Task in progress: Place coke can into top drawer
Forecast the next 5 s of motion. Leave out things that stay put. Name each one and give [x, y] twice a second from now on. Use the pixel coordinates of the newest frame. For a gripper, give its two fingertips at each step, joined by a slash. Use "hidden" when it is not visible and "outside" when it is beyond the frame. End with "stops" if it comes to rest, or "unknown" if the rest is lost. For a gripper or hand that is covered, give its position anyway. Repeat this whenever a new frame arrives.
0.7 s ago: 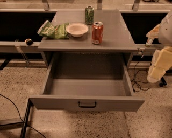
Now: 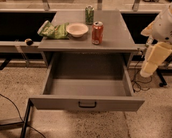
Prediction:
red coke can: [97, 33] [97, 33] [97, 33] [97, 33] [97, 33] [97, 33] [97, 33] [95, 29] [92, 25] [86, 31] [81, 47]
white gripper with yellow fingers: [145, 75]/[142, 33] [119, 52]/[121, 17] [105, 42]/[110, 14] [97, 37]/[103, 16] [89, 33]/[97, 18] [87, 35]/[95, 22] [87, 36]/[94, 24] [87, 32]/[92, 18] [86, 28]/[90, 13] [81, 35]/[84, 18] [76, 50]/[78, 35]

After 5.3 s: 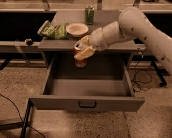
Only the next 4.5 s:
red coke can: [80, 55] [82, 65] [83, 70] [83, 72] [83, 75] [82, 78] [81, 80] stops
white gripper with yellow fingers: [76, 57]/[77, 44] [78, 67]/[80, 55] [80, 71]/[82, 60] [80, 75]/[81, 63] [80, 78]/[81, 66] [80, 80]/[80, 68] [79, 82]/[79, 70] [79, 82]/[79, 70] [80, 87]/[80, 67] [86, 89]/[82, 63]

